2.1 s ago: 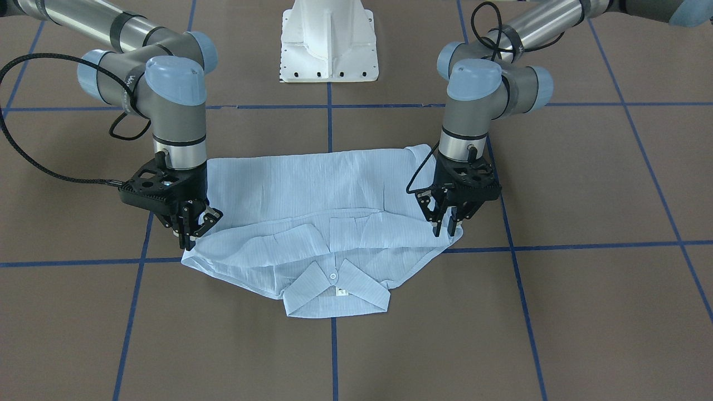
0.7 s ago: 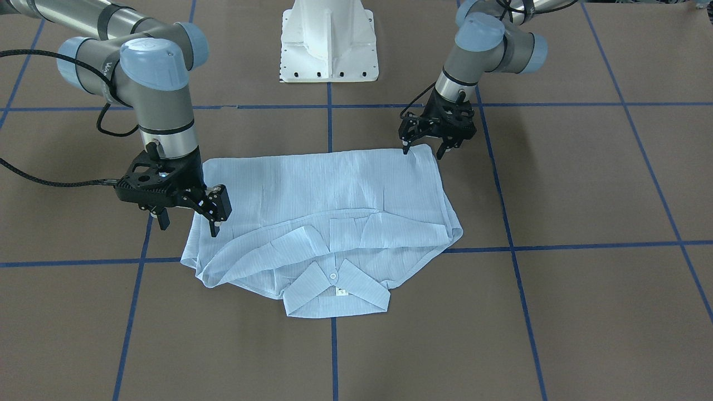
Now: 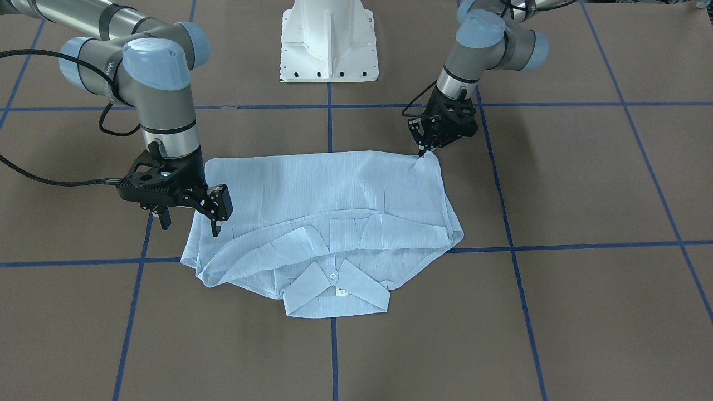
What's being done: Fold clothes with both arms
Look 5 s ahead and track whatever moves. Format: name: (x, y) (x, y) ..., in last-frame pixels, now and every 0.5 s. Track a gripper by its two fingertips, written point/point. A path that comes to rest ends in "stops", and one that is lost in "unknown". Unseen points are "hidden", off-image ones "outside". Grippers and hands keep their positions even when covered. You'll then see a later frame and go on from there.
light blue collared shirt: (326, 224) (370, 238) (410, 265) (429, 277) stops
robot's left gripper: (423, 159)/(423, 158) (497, 210)/(497, 210) (548, 309)/(548, 309) (580, 349)/(556, 346) (612, 328)/(561, 315) (618, 316)/(567, 303) (622, 310)/(572, 298) (622, 310)/(572, 298) (622, 308)/(572, 297) (622, 306)/(572, 294) (622, 302)/(573, 291)
robot's right gripper: (216, 234)/(170, 228) (222, 231)/(176, 225) (242, 223)/(198, 217) (287, 205)/(245, 199) (349, 200)/(307, 196) (383, 191)/(346, 197) (381, 181)/(356, 191) (374, 186)/(360, 191) (358, 200)/(358, 200) (306, 214)/(306, 214) (312, 203)/(286, 204)

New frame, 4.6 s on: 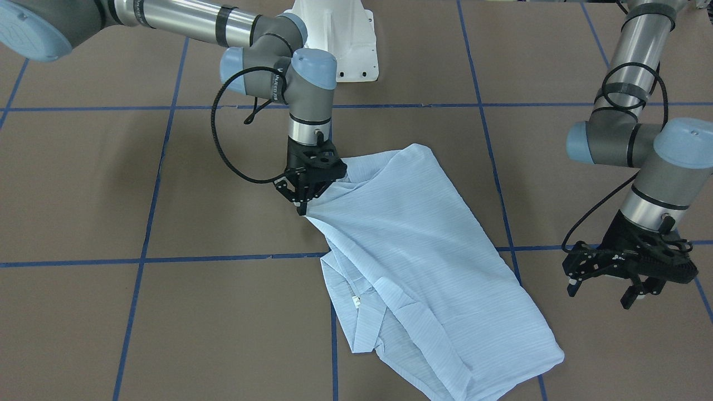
robot's left gripper: (622, 305)/(572, 294) (622, 302)/(573, 291) (623, 298)/(574, 286) (624, 294)/(575, 283) (624, 293)/(575, 282) (624, 293)/(575, 281) (623, 293)/(574, 281) (617, 290)/(568, 277) (589, 252)/(547, 240) (530, 179)/(497, 168) (473, 161)/(448, 160)
robot's right gripper: (301, 213)/(300, 214) (318, 201)/(288, 201) (351, 180)/(315, 174) (358, 169)/(328, 156) (366, 174)/(338, 159) (368, 179)/(340, 164) (368, 183)/(345, 170) (356, 182)/(354, 181) (363, 173)/(362, 173) stops

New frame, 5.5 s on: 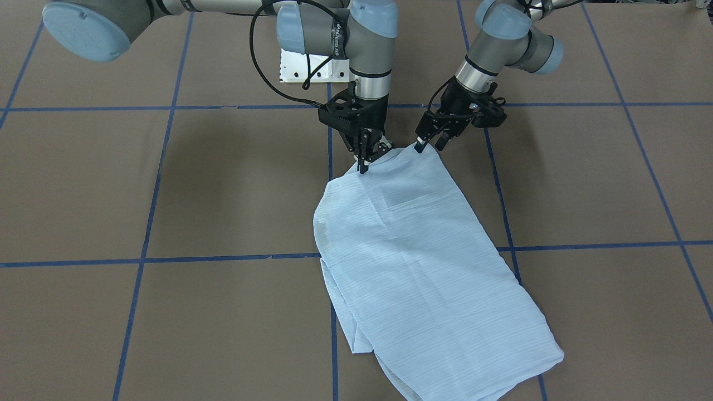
light blue collared shirt: (426, 272) (425, 271) (419, 269) (402, 243) (383, 211) (371, 192) (377, 203) (383, 215) (388, 221) (392, 226) (396, 231)
robot's left gripper: (437, 150)/(418, 151) (431, 150)/(414, 152) (411, 145)/(411, 145) (372, 118)/(372, 118) (350, 74)/(350, 74) (354, 51)/(354, 51) (370, 77)/(370, 77) (408, 128)/(408, 128) (450, 176)/(450, 176) (481, 206)/(481, 206) (488, 229)/(488, 229)
robot's right gripper: (363, 172)/(362, 171) (361, 172)/(361, 172) (348, 173)/(348, 173) (324, 148)/(323, 148) (310, 97)/(310, 97) (313, 92)/(312, 92) (335, 137)/(334, 136) (361, 185)/(360, 185) (381, 210)/(381, 210) (402, 230)/(401, 230) (413, 245)/(412, 245)

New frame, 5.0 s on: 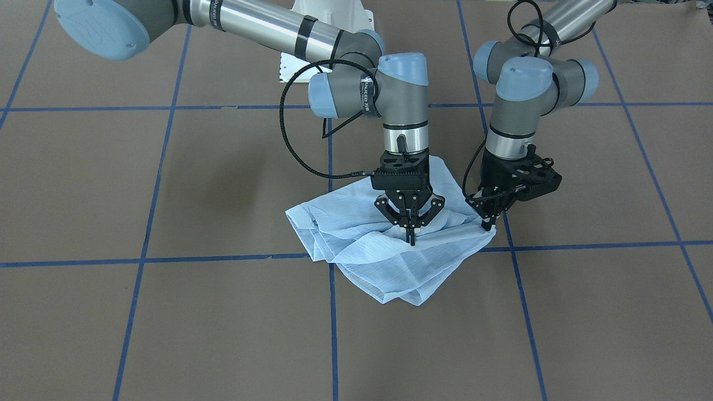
robot's left gripper: (488, 228)/(487, 228) (495, 232)/(488, 233) (530, 208)/(494, 208) (614, 177)/(569, 166) outside/(691, 135) outside outside outside outside stops
robot's right gripper: (412, 244)/(412, 244) (432, 246)/(421, 246) (458, 242)/(411, 243) (390, 239)/(339, 238) (183, 233)/(123, 238) outside outside outside stops

